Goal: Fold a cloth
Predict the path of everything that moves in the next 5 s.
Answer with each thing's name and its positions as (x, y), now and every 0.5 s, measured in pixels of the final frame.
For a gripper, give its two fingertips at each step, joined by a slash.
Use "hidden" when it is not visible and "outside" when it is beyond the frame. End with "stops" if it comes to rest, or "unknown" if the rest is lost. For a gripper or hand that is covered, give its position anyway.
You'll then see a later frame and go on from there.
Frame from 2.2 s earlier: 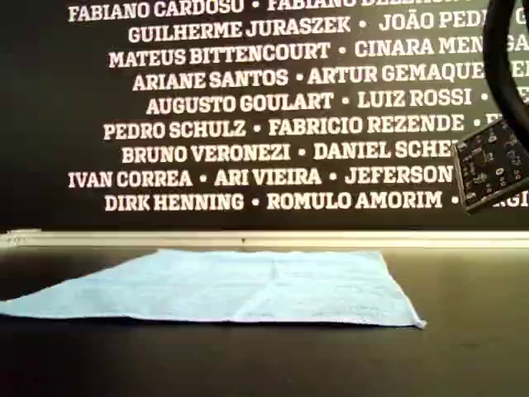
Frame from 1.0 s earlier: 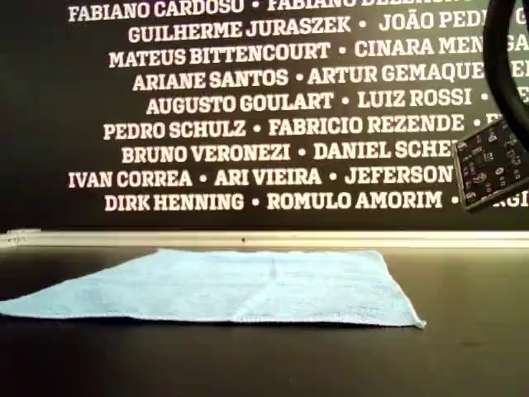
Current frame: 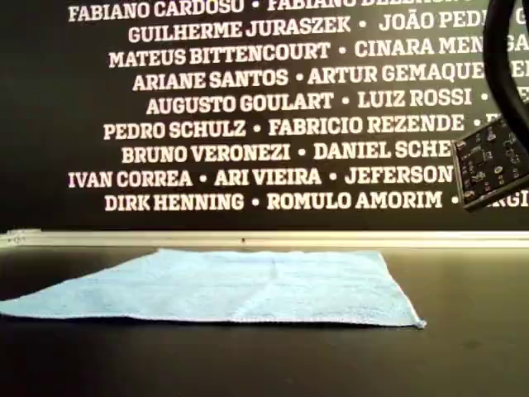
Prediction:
left gripper: outside outside outside outside outside outside outside (13, 314)/(49, 272) (30, 312)/(64, 268) (31, 312)/(60, 275) (35, 311)/(43, 300)
right gripper: outside outside (491, 206)/(483, 188) (486, 205)/(477, 194) (425, 225)/(415, 183) (422, 304)/(409, 270) (413, 333)/(399, 299) (400, 322)/(388, 290) (396, 321)/(383, 290) (393, 318)/(382, 295) (389, 306)/(382, 299)

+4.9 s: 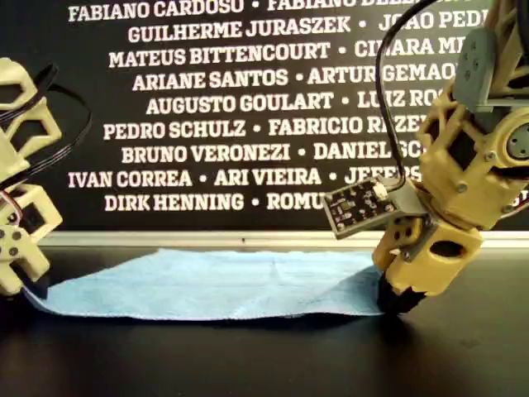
light blue cloth: (235, 286) (236, 288) (236, 288) (236, 288) (236, 288) (236, 288) (233, 290) (220, 292) (203, 290) (191, 269) (199, 255)
left gripper: (35, 311)/(44, 300) (35, 310)/(40, 301) (35, 310)/(40, 301) (35, 310)/(40, 301) (35, 310)/(40, 301) (35, 310)/(40, 301) (23, 314)/(28, 305) outside outside (40, 243)/(47, 238) (87, 226)/(94, 222)
right gripper: (386, 312)/(380, 306) (400, 281)/(391, 273) (409, 295)/(396, 278) (417, 310)/(401, 284) (418, 321)/(399, 288) (388, 324)/(369, 291) (391, 326)/(380, 312) (395, 318)/(388, 312) (390, 280)/(384, 274) (361, 242)/(355, 238) (336, 223)/(330, 220)

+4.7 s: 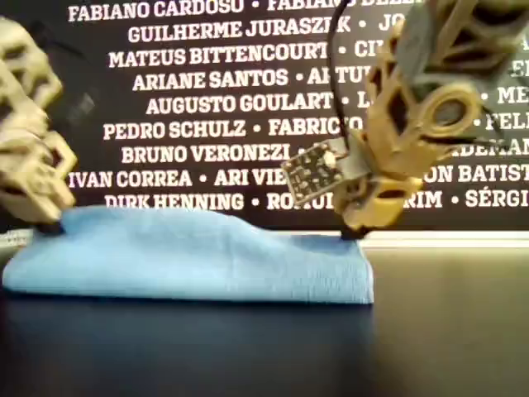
light blue cloth: (187, 259) (207, 252) (210, 253) (213, 254) (212, 261) (211, 270) stops
left gripper: (56, 234)/(64, 230) (107, 221)/(115, 217) (109, 228)/(116, 223) (110, 234)/(118, 230) (106, 232)/(119, 220) (101, 227)/(119, 205) outside outside outside outside outside
right gripper: (348, 240)/(342, 237) (328, 213)/(322, 209) (338, 216)/(332, 213) (348, 220)/(342, 217) (356, 196)/(348, 190) (364, 165)/(354, 155) outside outside outside (452, 148)/(446, 136) (467, 224)/(459, 203)

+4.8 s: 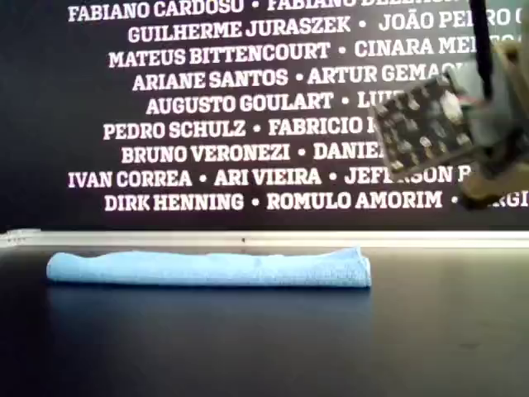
left gripper: outside outside outside outside (0, 287)/(27, 251) (29, 285)/(53, 246) (57, 284)/(78, 241) (58, 284)/(77, 246) (60, 285)/(77, 252) (66, 287)/(76, 268) (64, 290)/(70, 283)
right gripper: (466, 207)/(460, 192) (469, 250)/(459, 221) (454, 279)/(442, 242) (366, 249)/(363, 229) (360, 274)/(364, 241) (360, 281)/(353, 247) (360, 289)/(342, 254) (355, 287)/(340, 253) (352, 286)/(339, 256) (353, 286)/(344, 268) (356, 288)/(350, 280)

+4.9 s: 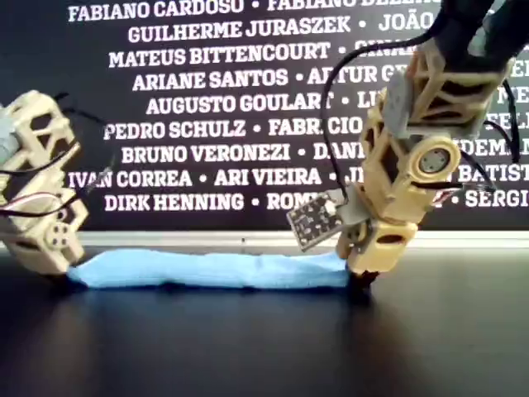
light blue cloth: (215, 270) (213, 279) (211, 287) (212, 290) (214, 291) stops
left gripper: (70, 289)/(76, 281) (39, 297)/(45, 289) (8, 306)/(14, 298) outside outside outside outside outside outside outside outside
right gripper: (354, 286)/(348, 279) (366, 294)/(360, 285) (378, 301)/(373, 292) (398, 276)/(389, 257) (420, 243)/(406, 211) (441, 210)/(423, 166) (452, 311)/(433, 274) (412, 331)/(381, 290) (393, 326)/(359, 287) (381, 321)/(349, 285) (377, 320)/(363, 304)

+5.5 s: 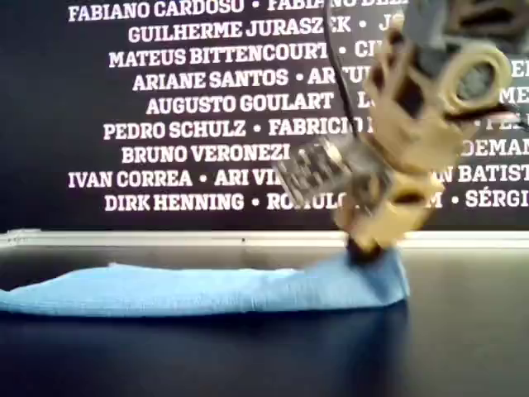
light blue cloth: (213, 288) (183, 281) (152, 275) (128, 270) (126, 274) (124, 277) stops
right gripper: (357, 262)/(349, 254) (259, 238)/(251, 230) (160, 214)/(154, 206) (81, 191)/(74, 182) (75, 176)/(65, 160) (69, 160)/(56, 138) (65, 151)/(50, 124) outside outside outside outside

